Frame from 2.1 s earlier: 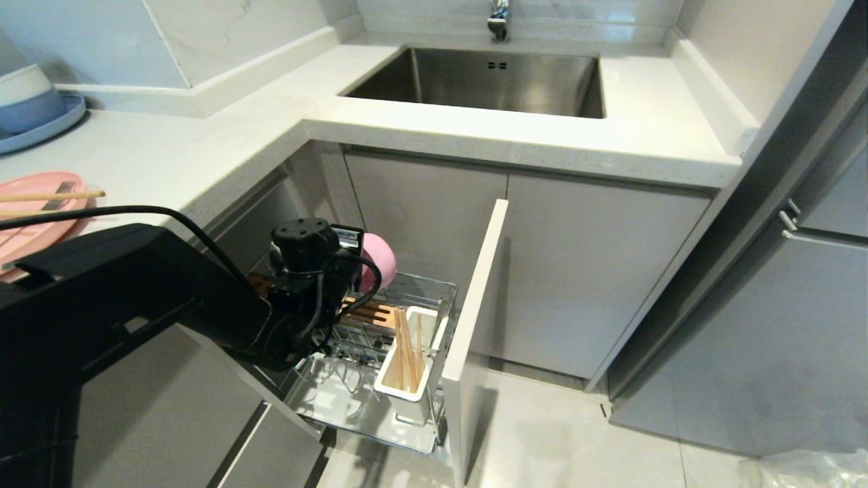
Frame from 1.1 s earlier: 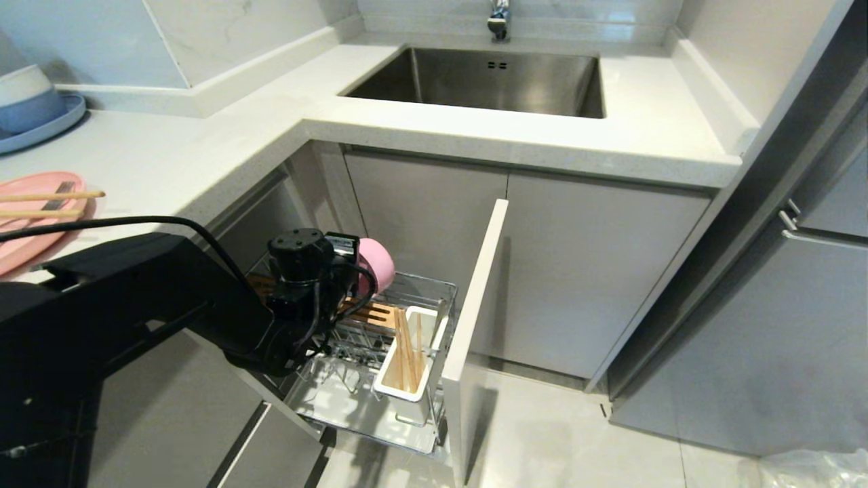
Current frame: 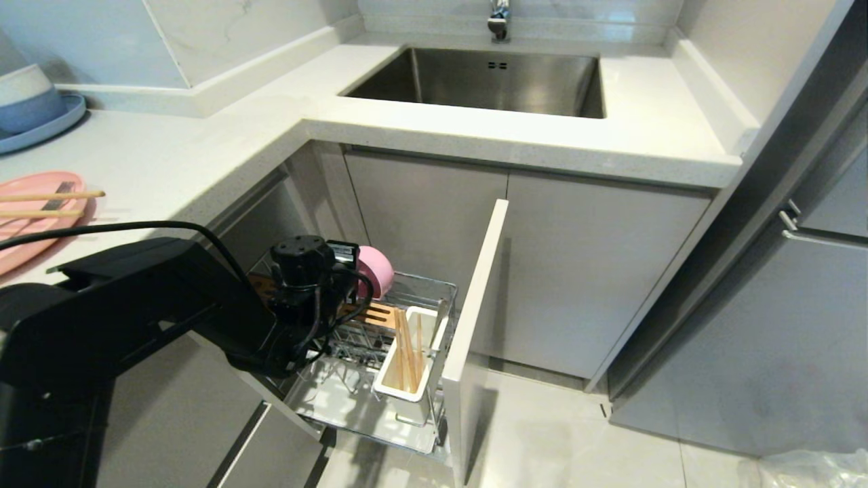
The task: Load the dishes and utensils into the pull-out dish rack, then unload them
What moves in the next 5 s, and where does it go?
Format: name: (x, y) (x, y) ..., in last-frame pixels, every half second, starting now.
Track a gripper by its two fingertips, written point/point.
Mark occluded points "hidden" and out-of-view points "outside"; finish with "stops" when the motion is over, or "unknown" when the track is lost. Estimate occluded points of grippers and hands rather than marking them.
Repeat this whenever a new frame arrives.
robot's left gripper: (356, 250)/(356, 249) (358, 264)/(359, 243) (356, 269)/(359, 231) (350, 271)/(355, 222) (319, 243)/(323, 194) (307, 178)/(307, 177) (245, 59)/(246, 58) (51, 52)/(53, 51) outside outside outside

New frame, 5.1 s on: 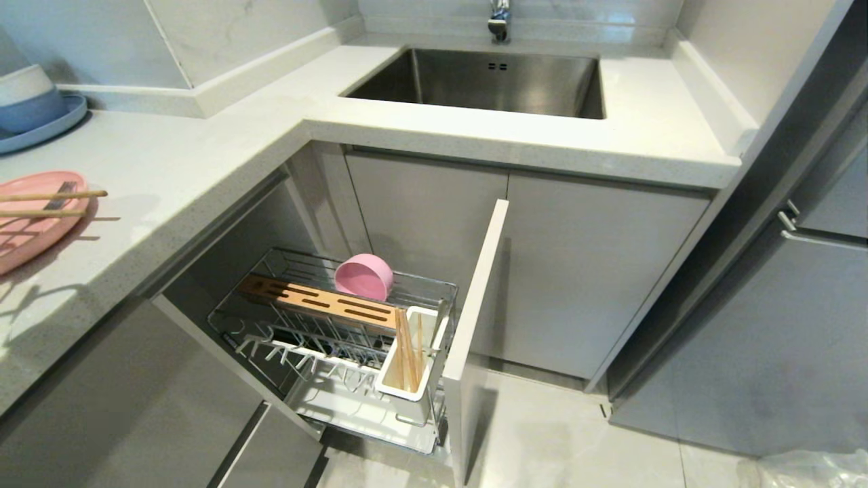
wooden chopstick: (35, 197) (35, 197) (35, 197) (35, 197) (35, 197) (35, 197) (22, 202) (9, 203) hidden hidden (198, 160)
robot's left gripper: outside outside outside/(22, 178) outside/(34, 182) outside/(43, 186) outside/(55, 188) (11, 231)/(36, 206) (19, 219)/(24, 214) outside (40, 56)/(47, 49) (249, 138)/(255, 131)

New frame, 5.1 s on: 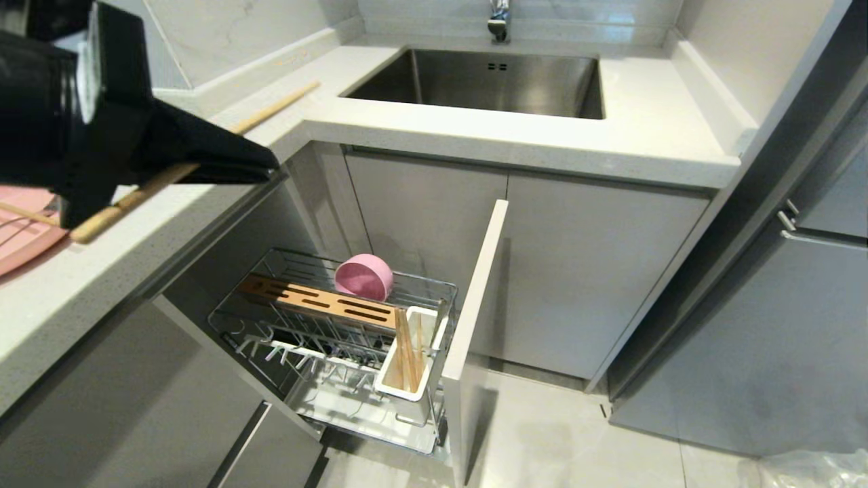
wooden chopstick: (198, 160) (291, 286) (326, 309) (358, 324) (386, 339) (391, 347) (395, 353) (398, 356) (400, 359) (402, 359) (406, 354)
robot's left gripper: (263, 162)/(269, 156) (333, 301)/(341, 296) (375, 352)/(382, 348) (390, 361)/(396, 357) (398, 369)/(403, 365) (402, 375)/(407, 371) (405, 374)/(410, 370) (406, 376)/(410, 372) (407, 378)/(412, 374) (405, 382)/(413, 375) (389, 390)/(426, 356)

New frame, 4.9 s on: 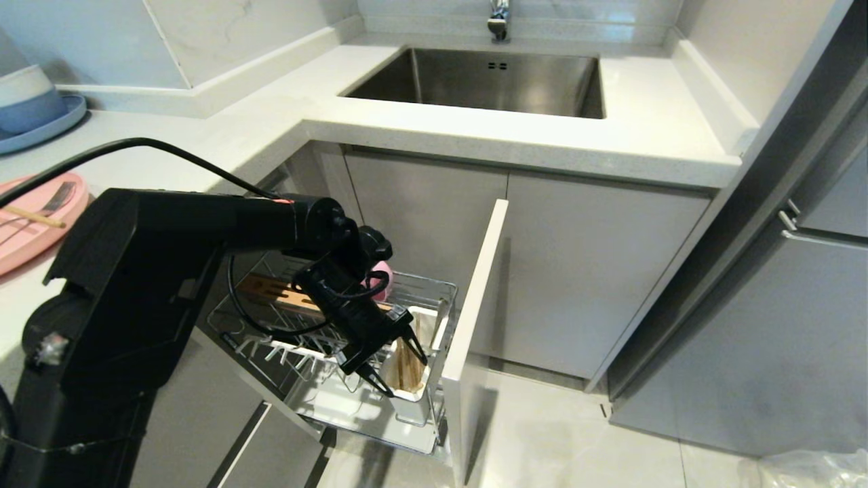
robot's left gripper: (392, 390)/(424, 362) (378, 381)/(426, 336) (354, 341)/(408, 284) (342, 269)/(343, 267) (224, 174)/(225, 173) (46, 97)/(48, 95) outside outside outside/(18, 161) outside/(59, 177) outside/(68, 187)

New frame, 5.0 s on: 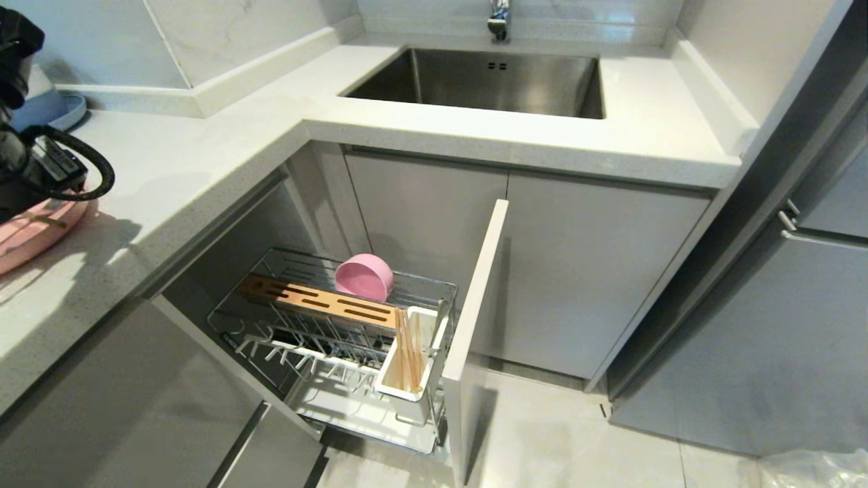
wooden chopstick: (16, 210) (16, 208) (12, 208) (7, 209) hidden hidden (195, 169) (267, 257) (326, 324) (350, 339) (371, 354)
robot's left gripper: outside/(68, 187) outside/(67, 198) outside/(48, 209) outside/(3, 205) outside (52, 13)/(55, 8) (201, 155)/(204, 151) (282, 278)/(287, 275) (336, 332)/(341, 330) (368, 354)/(372, 351) (380, 364)/(384, 362)

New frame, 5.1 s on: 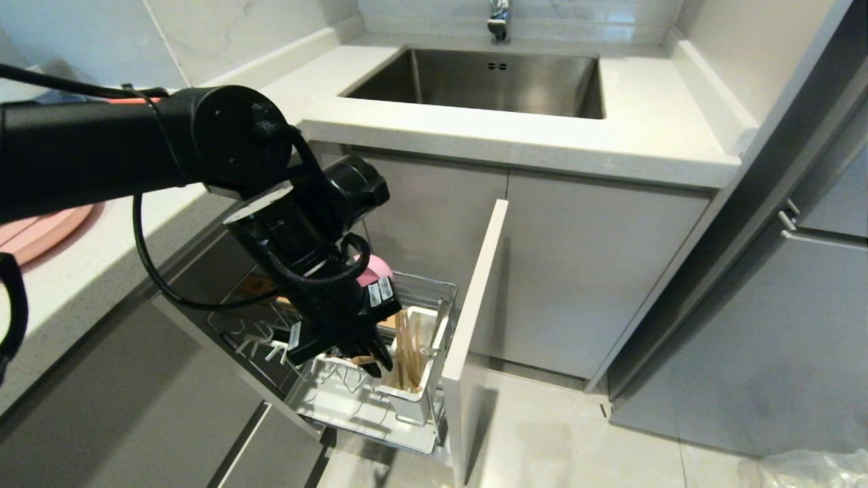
wooden chopstick: (377, 358) (387, 359) (392, 361) (397, 363) (401, 364) (402, 365) (405, 365) (409, 361) stops
robot's left gripper: (382, 366)/(386, 364) (392, 371)/(396, 369) (395, 373)/(399, 370) (397, 374)/(400, 372) (404, 376)/(407, 374) (405, 378)/(408, 376) (405, 380)/(408, 378) (387, 388)/(423, 363) (370, 356)/(407, 330) (361, 302)/(362, 301) (224, 193)/(226, 192)

